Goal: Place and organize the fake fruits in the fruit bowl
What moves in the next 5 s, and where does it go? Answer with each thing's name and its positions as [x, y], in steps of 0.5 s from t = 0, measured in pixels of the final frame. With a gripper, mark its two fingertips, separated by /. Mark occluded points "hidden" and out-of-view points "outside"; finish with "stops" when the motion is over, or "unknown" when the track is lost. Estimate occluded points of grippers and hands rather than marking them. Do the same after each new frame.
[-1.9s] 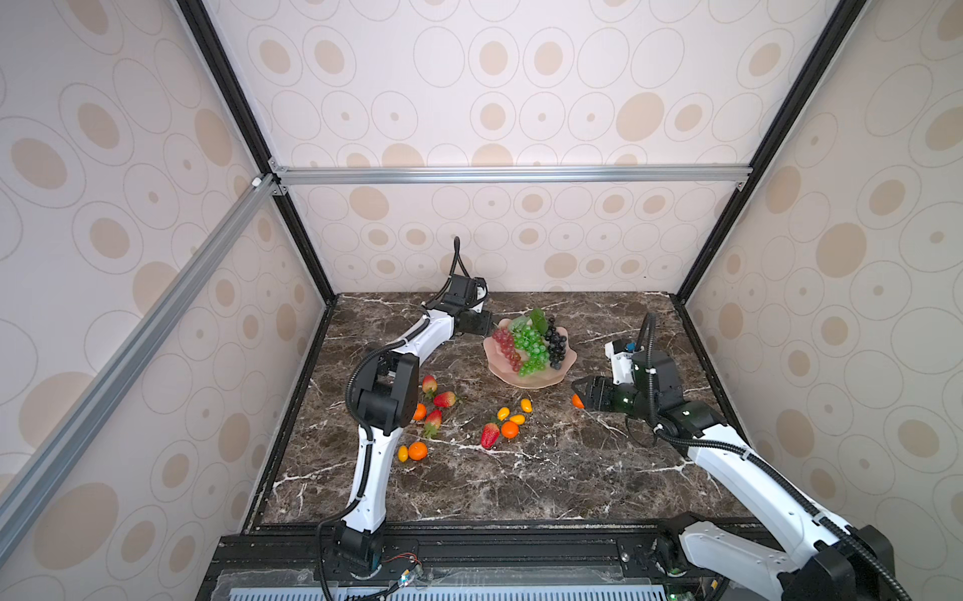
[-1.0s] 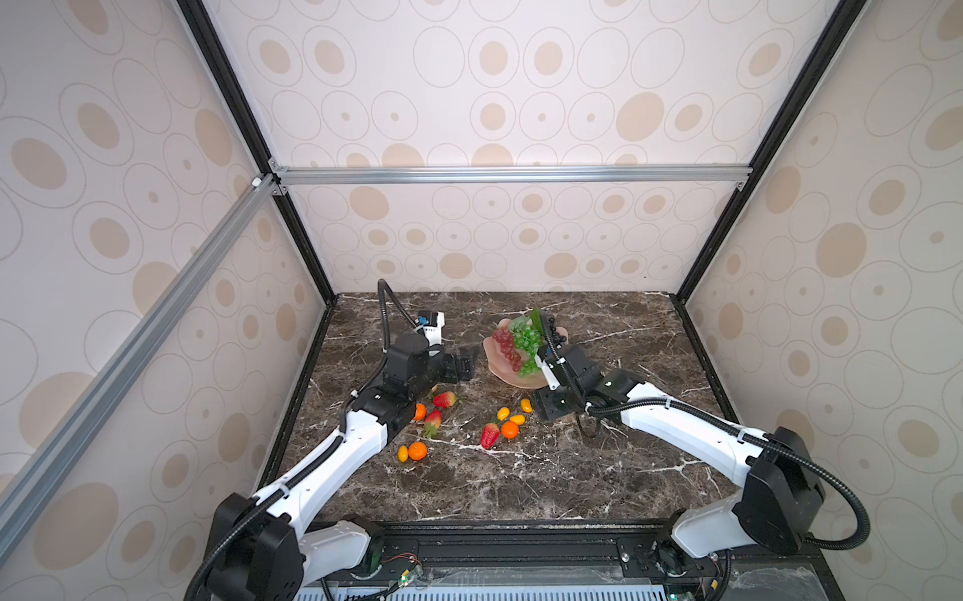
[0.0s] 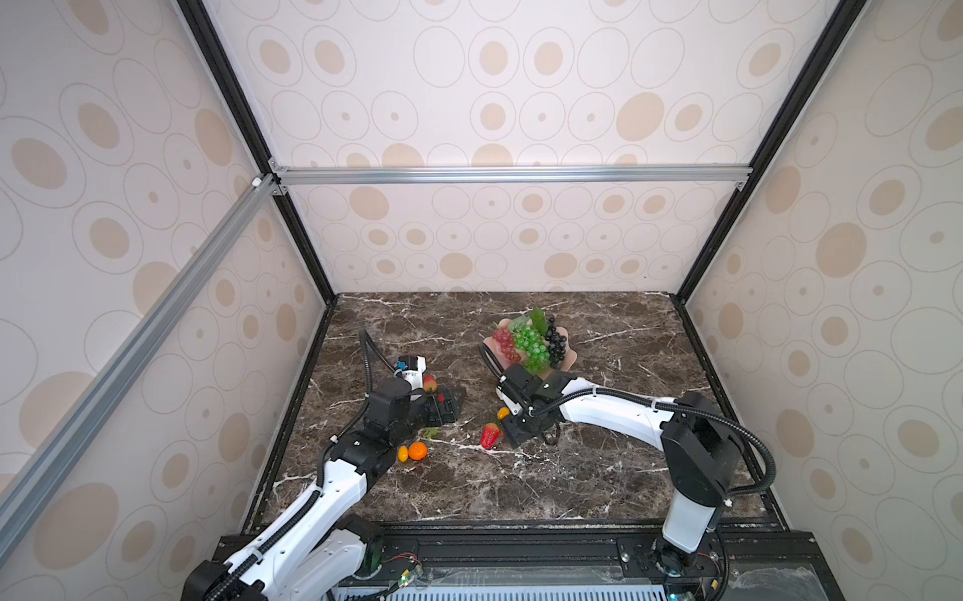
robot's left gripper: [434, 397]/[464, 391] [438, 399]/[466, 394] [436, 398]/[465, 394] [437, 400]/[465, 395] [440, 396]/[468, 394] [449, 387]/[477, 385] [471, 378]/[499, 377] [475, 376]/[503, 375] stops
robot's right gripper: [507, 438]/[527, 427] [503, 439]/[522, 428] [501, 437]/[518, 428] [504, 436]/[517, 428] [508, 432]/[520, 425] [525, 397]/[538, 393] [534, 376]/[546, 373] [529, 377]/[541, 374] [537, 377]/[549, 373] [540, 373]/[553, 368] [538, 371]/[555, 366]

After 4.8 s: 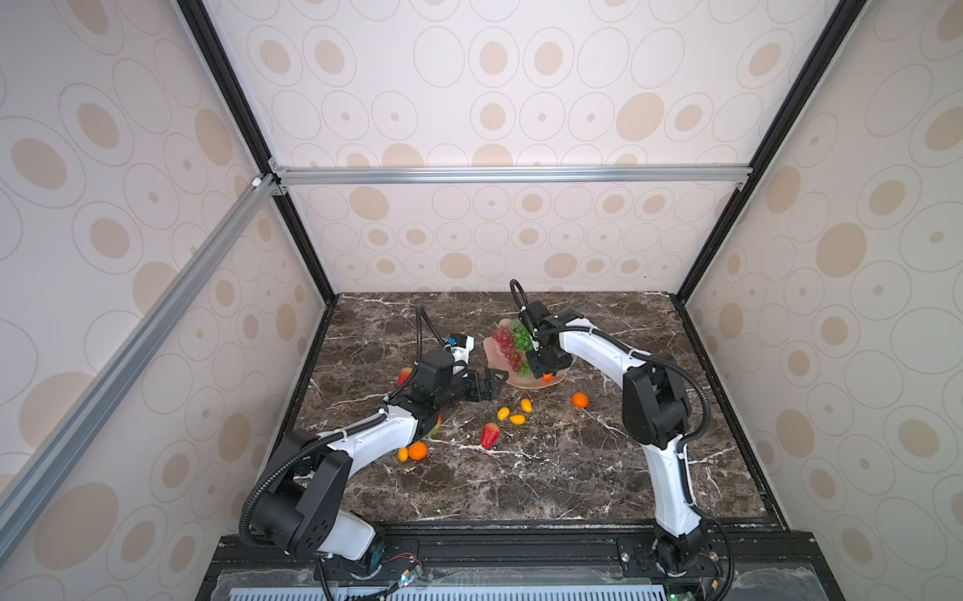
robot's left gripper: [482, 375]/[508, 374] [484, 375]/[511, 375] [523, 392]/[551, 403] [539, 392]/[569, 406] [536, 392]/[567, 405] [533, 393]/[564, 406] [532, 392]/[564, 406] [520, 379]/[552, 387] [509, 374]/[540, 377] [504, 370]/[534, 371] [506, 370]/[534, 370]
robot's right gripper: [539, 372]/[555, 366] [539, 371]/[558, 365] [574, 395]/[594, 392] [574, 405]/[595, 403] [571, 401]/[590, 400] [573, 402]/[588, 401] [574, 401]/[587, 400] [585, 399]/[599, 398] [577, 372]/[591, 371] [562, 370]/[575, 368] [554, 368]/[567, 366]

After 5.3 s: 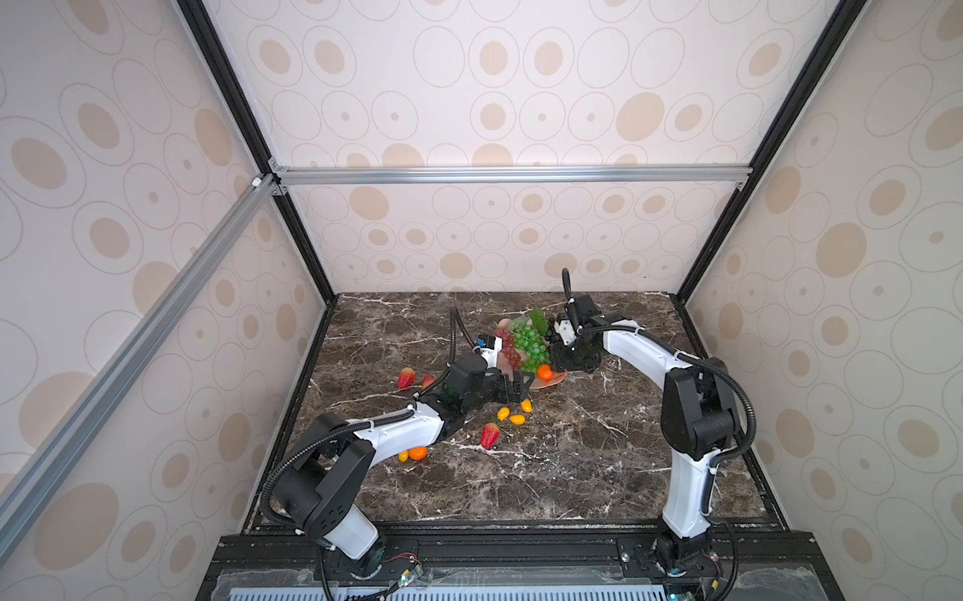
robot's left gripper: [504, 373]/[533, 373] [501, 375]/[530, 375] [501, 375]/[530, 375] [500, 377]/[528, 377] [490, 374]/[518, 373] [461, 383]/[494, 381] [402, 403]/[435, 389] [358, 416]/[386, 390] [334, 421]/[358, 390] stops
robot's right gripper: [551, 368]/[567, 366] [553, 365]/[568, 363] [554, 365]/[565, 364] [552, 367]/[562, 366] [549, 366]/[564, 364] [536, 372]/[553, 367] [489, 390]/[504, 382] [430, 424]/[443, 411] [408, 447]/[420, 433] [409, 457]/[421, 442] [410, 458]/[421, 444]

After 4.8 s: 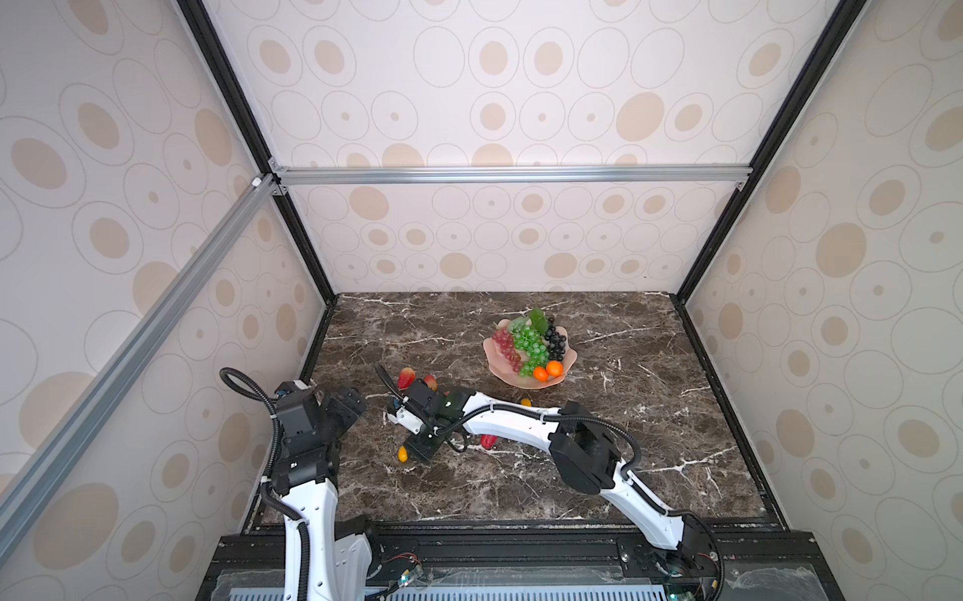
robot's left gripper: [330, 420]/[355, 389] [332, 419]/[356, 389] [341, 413]/[364, 385] [382, 400]/[407, 380] [434, 394]/[461, 381] [477, 390]/[505, 383] [473, 386]/[501, 379] [465, 393]/[492, 384] [464, 394]/[490, 385] [463, 393]/[489, 383] [444, 386]/[473, 376]
robot's right gripper: [410, 458]/[421, 444] [411, 458]/[421, 446] [415, 454]/[424, 442] [443, 436]/[453, 425] [505, 388]/[517, 383] [525, 373]/[538, 370] [521, 369]/[533, 365] [520, 372]/[531, 365] [521, 375]/[534, 367] [519, 375]/[536, 364] [517, 360]/[537, 352]

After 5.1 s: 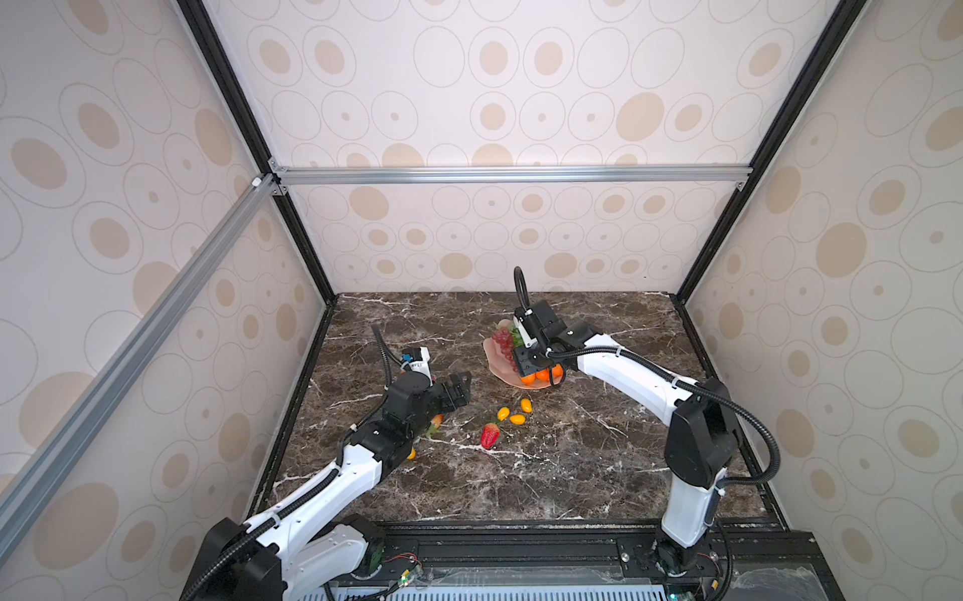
robot's left gripper: [437, 384]/[468, 374] [391, 392]/[422, 375] [363, 399]/[390, 376] [357, 400]/[383, 376] [356, 402]/[382, 378] [357, 403]/[383, 380] [358, 403]/[383, 379] [356, 403]/[382, 379] [362, 396]/[388, 376] [407, 381]/[432, 371] [445, 381]/[470, 374]
robot's right gripper: [516, 363]/[536, 355] [466, 392]/[482, 382] [424, 411]/[439, 399] [410, 418]/[425, 405] [407, 415]/[421, 401] [410, 420]/[425, 407] [411, 419]/[423, 407] [411, 415]/[422, 405] [413, 394]/[424, 385] [445, 394]/[456, 386] [492, 386]/[504, 380]

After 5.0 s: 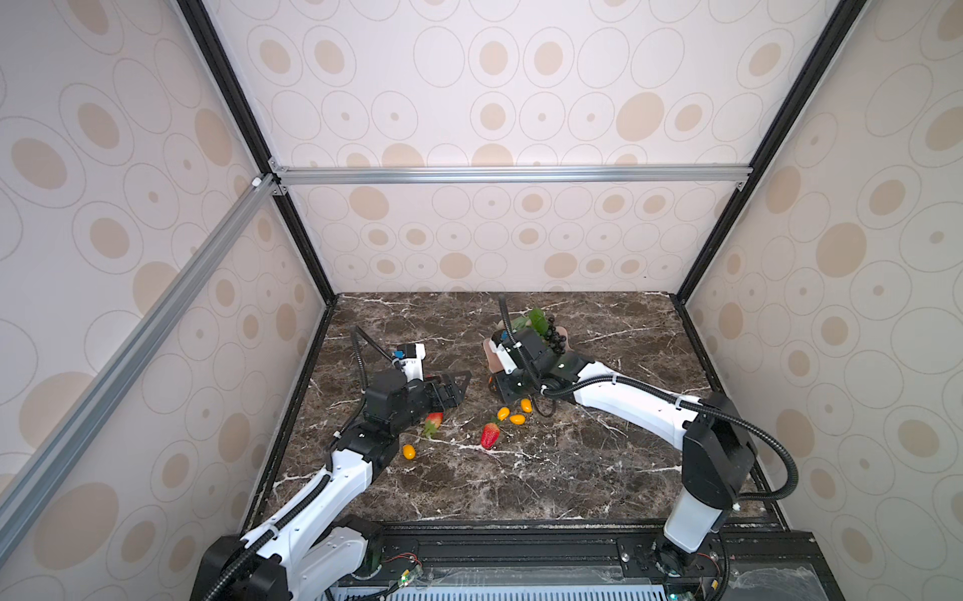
robot's left gripper: [445, 381]/[470, 374] [478, 385]/[505, 382] [488, 387]/[515, 385] [487, 386]/[515, 384] [484, 382]/[512, 380] [482, 384]/[511, 381] [464, 382]/[495, 379] [440, 381]/[471, 374] [425, 393]/[454, 383] [424, 400]/[453, 391] [437, 424]/[467, 416]
robot's right gripper: [492, 386]/[505, 380] [535, 371]/[547, 368] [540, 373]/[552, 371] [540, 377]/[552, 374] [539, 378]/[554, 375] [538, 379]/[556, 375] [537, 367]/[557, 363] [513, 385]/[531, 378] [496, 407]/[512, 400] [490, 414]/[506, 405] [507, 443]/[523, 428]

